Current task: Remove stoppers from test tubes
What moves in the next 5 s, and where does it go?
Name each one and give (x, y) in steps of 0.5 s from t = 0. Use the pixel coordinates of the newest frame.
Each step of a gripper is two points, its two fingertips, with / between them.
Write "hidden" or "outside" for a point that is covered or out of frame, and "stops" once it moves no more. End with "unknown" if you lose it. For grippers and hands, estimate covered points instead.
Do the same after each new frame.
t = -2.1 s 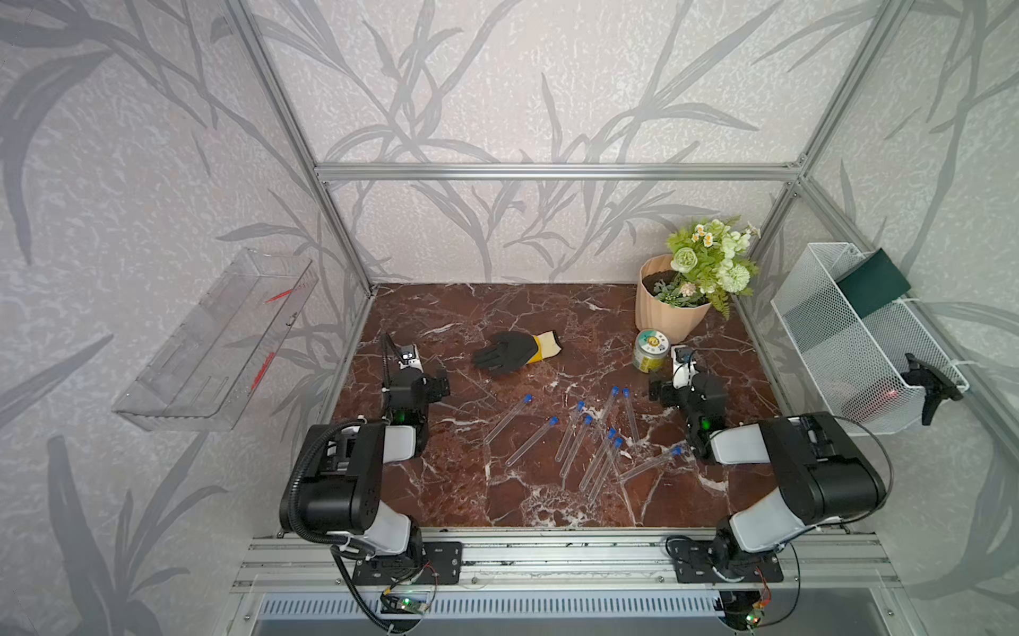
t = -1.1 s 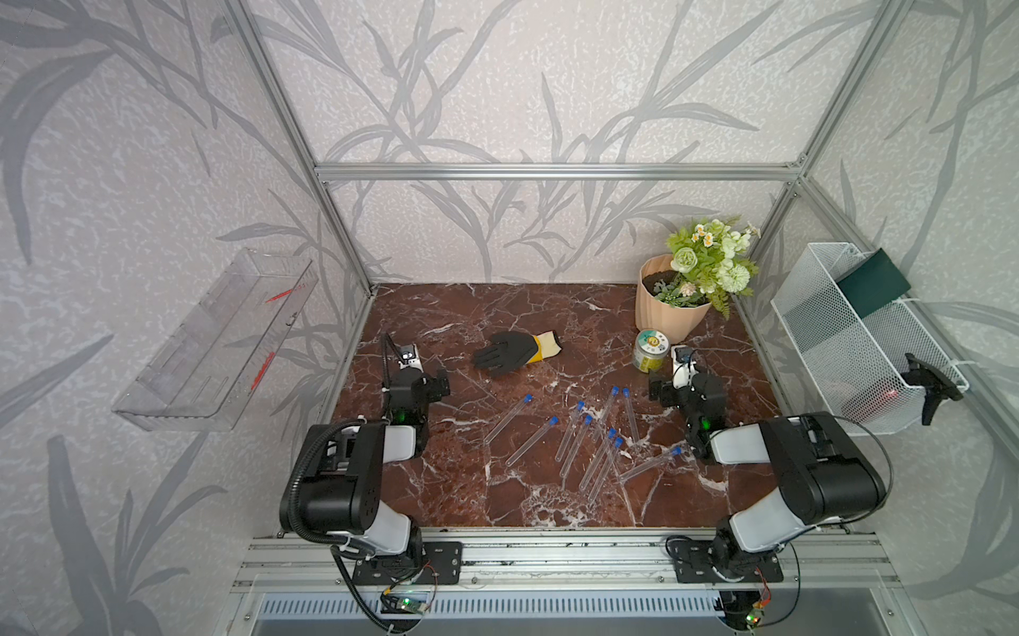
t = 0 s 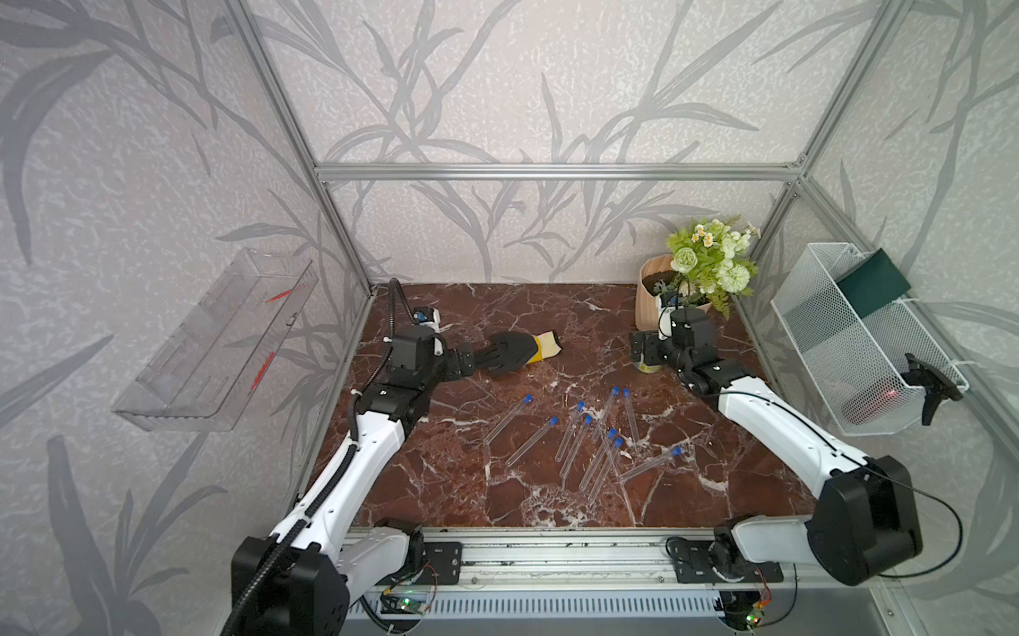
left gripper: (473, 348)/(474, 374) (510, 373)/(505, 400) (525, 397)/(517, 419) (532, 404)/(523, 424) (533, 402)/(522, 422) (532, 400)/(520, 418) (532, 401)/(521, 417) (531, 403)/(521, 418) (530, 406)/(522, 418) (526, 409)/(520, 418) (522, 411)/(518, 417)
right gripper: (631, 334)/(632, 361) (605, 355)/(608, 379) (595, 366)/(595, 387) (594, 372)/(591, 393) stops

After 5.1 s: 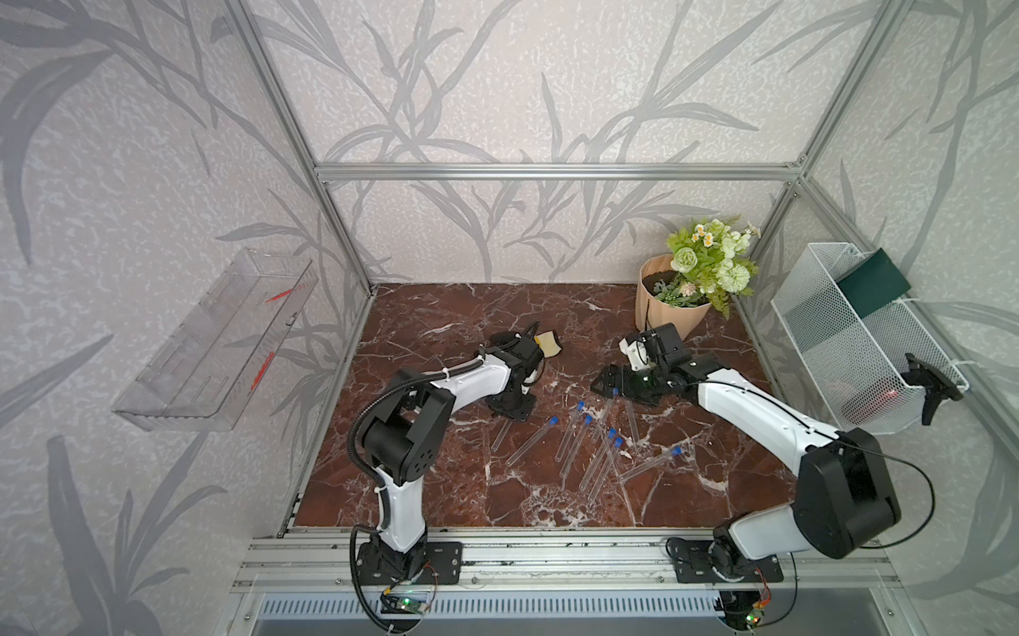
clear test tube: (508, 423) (517, 407) (540, 409) stops
left gripper: (521, 412)/(517, 417) (524, 391)/(521, 396) (545, 392)/(543, 399) stops
right gripper: (597, 375)/(594, 393) (584, 367)/(584, 383) (563, 368)/(566, 381) (550, 368)/(555, 379) (547, 367)/(552, 378) stops

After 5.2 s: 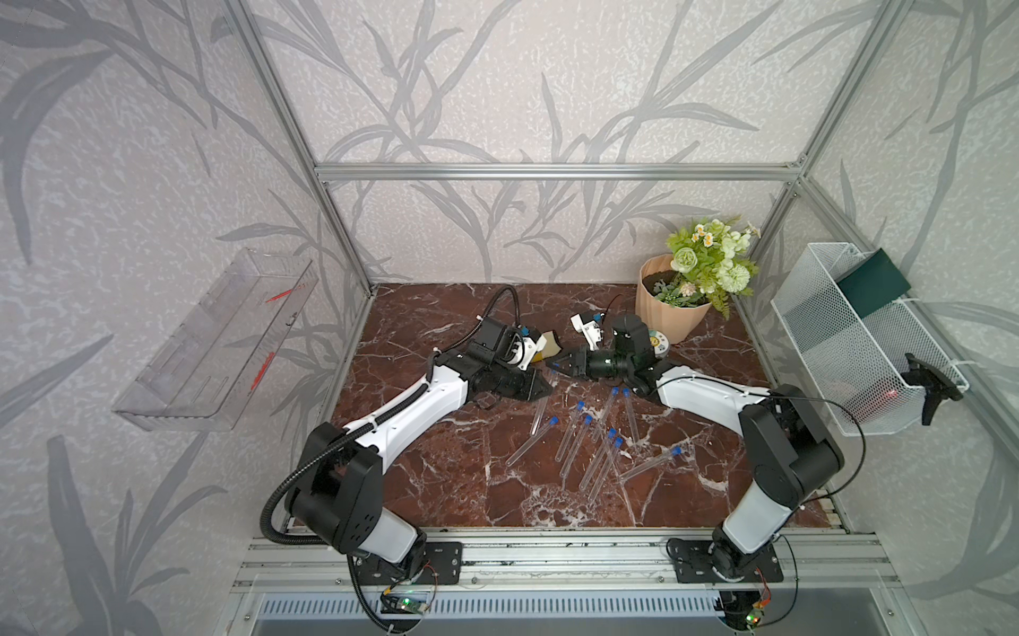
clear test tube: (541, 407) (540, 407) (524, 425) (487, 418) (481, 422) stops
blue stopper: (553, 366) (557, 363) (575, 342) (580, 347) (584, 355) (588, 363) (602, 364) (643, 377) hidden (664, 409) (658, 409)
left gripper: (549, 388)/(546, 394) (549, 388)/(546, 394) (532, 404)/(529, 410) (492, 396)/(489, 402) (486, 399)/(482, 404) (482, 402)/(475, 405) (489, 401)/(473, 405) (502, 390)/(487, 401) (525, 387)/(519, 404) (531, 388)/(525, 407) (533, 395)/(525, 413)
right gripper: (548, 361)/(551, 369) (553, 358)/(556, 366) (570, 337)/(573, 345) (575, 342)/(578, 350) (579, 351)/(582, 359) (583, 358)/(586, 366) (597, 360)/(600, 368) (643, 375)/(646, 383) (658, 394)/(663, 399) stops

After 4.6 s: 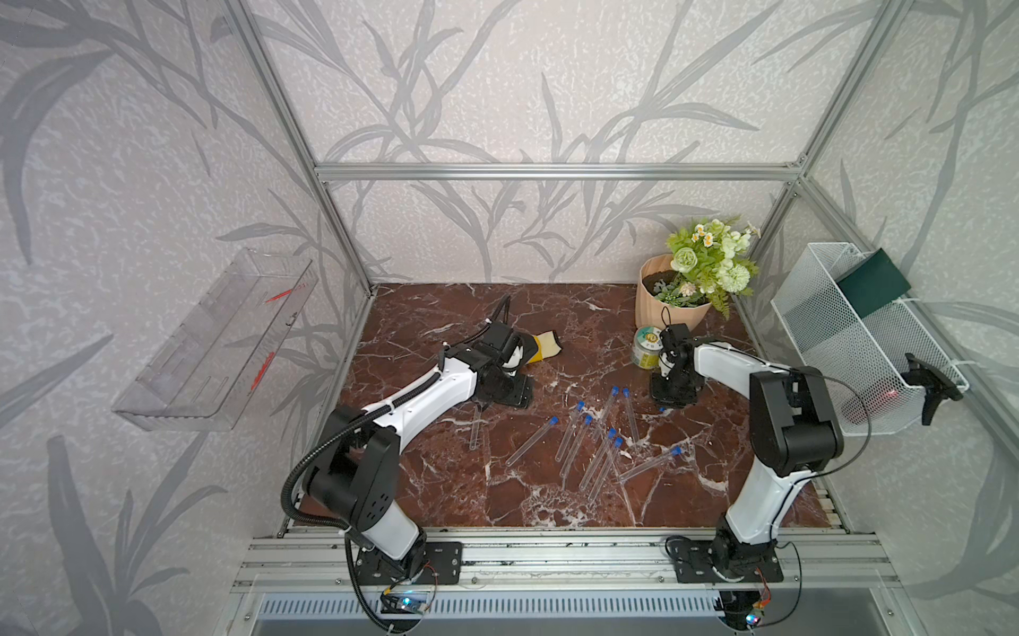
clear test tube: (530, 444) (530, 444) (530, 444) (530, 444) (530, 444) (530, 445) (530, 445) (539, 431) (549, 420) stops
blue stopper: (554, 421) (554, 421) (554, 421) (554, 421) hidden hidden hidden (558, 399) (561, 386) stops
left gripper: (532, 388)/(525, 407) (533, 396)/(525, 413) (548, 415)/(537, 433) (552, 426)/(539, 444) (550, 430)/(540, 444) (547, 433)/(540, 442) (545, 436)/(540, 440) (547, 420)/(542, 426) (554, 408)/(551, 414) stops
right gripper: (658, 401)/(667, 405) (653, 397)/(667, 404) (619, 380)/(622, 399) (604, 386)/(604, 405) (603, 384)/(603, 403) (604, 381)/(604, 400) (605, 378)/(605, 397) (593, 382)/(595, 398) (574, 375)/(578, 390) (561, 377)/(566, 389) (557, 378)/(562, 390)

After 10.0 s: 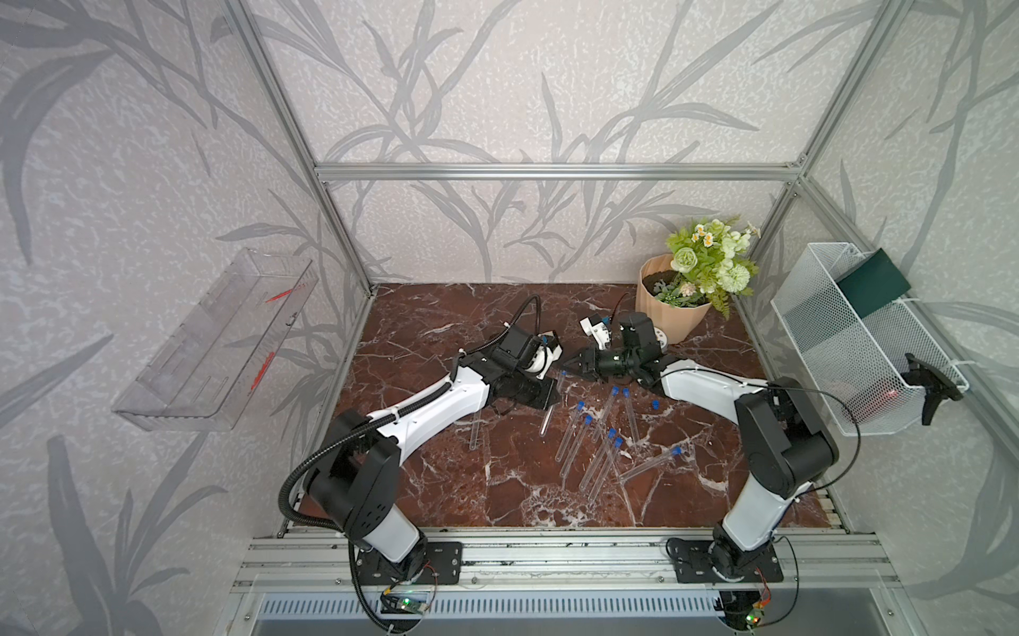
clear test tube: (551, 407) (548, 412) (541, 424) (525, 423) (501, 419) (494, 425) stops
blue stopper: (565, 369) (569, 363) (575, 348) (582, 346) (586, 351) (588, 353) (591, 356) (610, 365) (639, 385) (668, 405) (671, 410)
left gripper: (557, 394)/(554, 401) (554, 399)/(551, 405) (547, 411)/(544, 417) (530, 410)/(527, 416) (507, 404)/(503, 409) (500, 409)/(495, 412) (502, 409)/(493, 412) (520, 406)/(504, 412) (540, 400)/(527, 414) (560, 395)/(549, 415) (569, 393)/(560, 414)
right gripper: (560, 364)/(564, 372) (564, 358)/(567, 366) (570, 344)/(573, 351) (577, 341)/(580, 349) (581, 347)/(584, 355) (583, 348)/(586, 356) (586, 350)/(589, 358) (606, 360)/(609, 368) (636, 380)/(640, 387) (666, 400)/(671, 406) (669, 402)/(677, 410)

